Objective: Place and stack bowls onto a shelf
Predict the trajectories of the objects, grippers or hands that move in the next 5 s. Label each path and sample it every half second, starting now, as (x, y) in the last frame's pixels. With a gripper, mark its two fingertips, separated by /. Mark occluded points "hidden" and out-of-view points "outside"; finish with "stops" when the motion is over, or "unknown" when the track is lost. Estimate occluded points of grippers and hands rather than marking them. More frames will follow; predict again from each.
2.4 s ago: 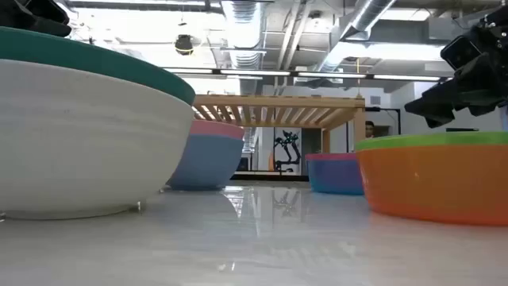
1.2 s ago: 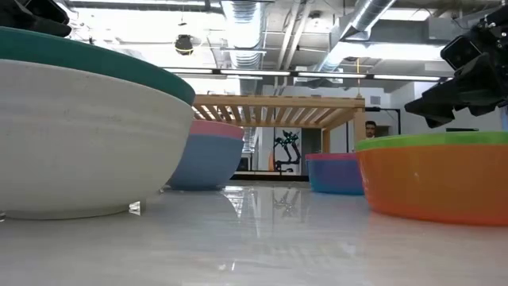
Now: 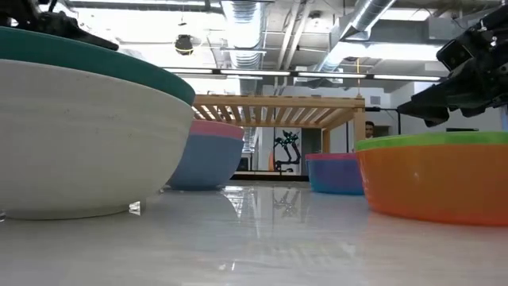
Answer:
robot's left gripper: (122, 62)/(116, 41) (126, 74)/(128, 56) (125, 54)/(124, 34) (114, 6)/outside outside (142, 4)/outside outside outside outside stops
robot's right gripper: (413, 105)/(399, 114) (407, 82)/(397, 103) outside/(399, 14) outside outside outside/(384, 20) (313, 5)/(313, 24) (231, 28)/(226, 40) (175, 87)/(176, 91) (182, 137)/(185, 137) (184, 138)/(185, 138)

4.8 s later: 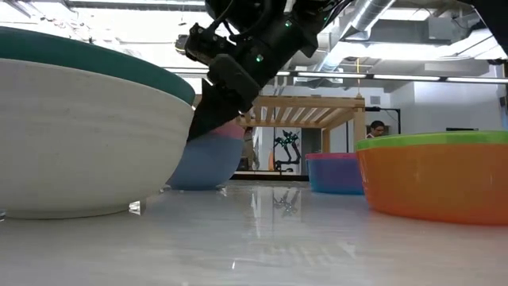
pink bowl: (197, 149) (196, 149) (198, 149) (193, 135) (188, 122) (209, 99) (231, 76) (231, 72) (227, 73) (221, 76) (220, 77)
grey-blue bowl: (196, 161) (195, 161) (197, 160) (189, 155) (182, 149) (174, 154) (167, 160) stops
robot's right gripper: (184, 139)/(186, 139) (182, 136)/(183, 137) (180, 131)/(182, 134) (182, 131)/(182, 131) (165, 94)/(165, 95) (173, 8)/(173, 9) (219, 51)/(220, 52) (210, 58)/(211, 58) (208, 57)/(209, 58) (204, 65)/(204, 65) (202, 64)/(206, 68)

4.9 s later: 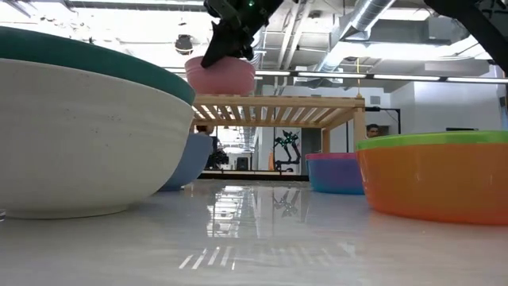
grey-blue bowl: (165, 161) (165, 161) (165, 161) (165, 161) (172, 159) (181, 145) (171, 11) (224, 8) (223, 58) (223, 66) (223, 67)
robot's right gripper: (203, 65)/(206, 68) (204, 42)/(212, 49) outside/(179, 6) (173, 83)/(158, 86) (186, 157)/(173, 156) (190, 149)/(190, 149) outside outside (215, 50)/(215, 51) (214, 45)/(215, 49) (225, 1)/(228, 6)

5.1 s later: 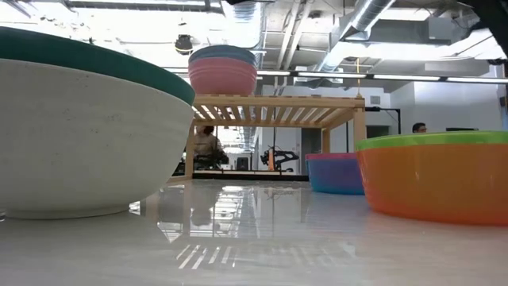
teal bowl: (63, 111) (63, 111) (63, 111) (63, 111) (63, 111) (63, 111) (63, 111) (63, 111) (63, 111) (63, 111) (74, 112)
robot's right gripper: outside/(230, 0) outside outside (251, 15)/(252, 16) (241, 43)/(241, 43) (248, 2)/(249, 4) outside outside outside/(127, 5) (188, 65)/(157, 78) (183, 83)/(166, 89)

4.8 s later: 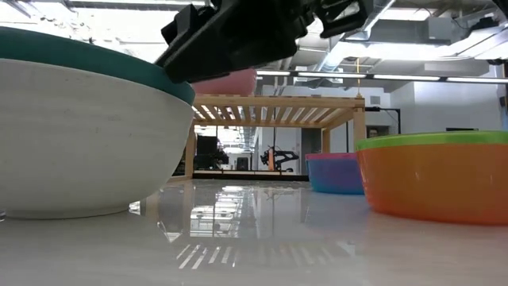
teal bowl: (63, 111) (89, 113) (120, 72) (157, 86) hidden (214, 21) (225, 47) (227, 47) (225, 47) (225, 54) (225, 55)
white bowl: (63, 138) (87, 135) (116, 91) (149, 131) (160, 156) stops
robot's right gripper: (183, 73)/(160, 82) (185, 91)/(176, 94) (170, 25)/(168, 26) (184, 54)/(183, 55) outside outside (220, 25)/(220, 26) (221, 27)/(222, 27) (220, 25)/(221, 27) (223, 29)/(224, 32) (217, 3)/(219, 7)

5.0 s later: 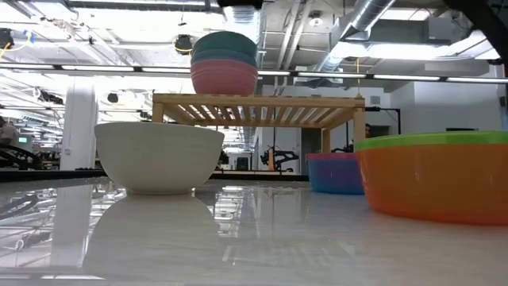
white bowl: (159, 157) (159, 157) (159, 157) (159, 157) (159, 157) (159, 157) (159, 157) (159, 157) (163, 156) (167, 154) (170, 153)
robot's right gripper: (217, 3)/(219, 7) (219, 29)/(219, 29) (219, 32)/(219, 32) (239, 12)/(239, 12) (238, 42)/(238, 42) (237, 48)/(237, 48) (239, 35)/(239, 35) outside (206, 98)/(196, 104) (203, 137)/(193, 137) (215, 175)/(211, 173)

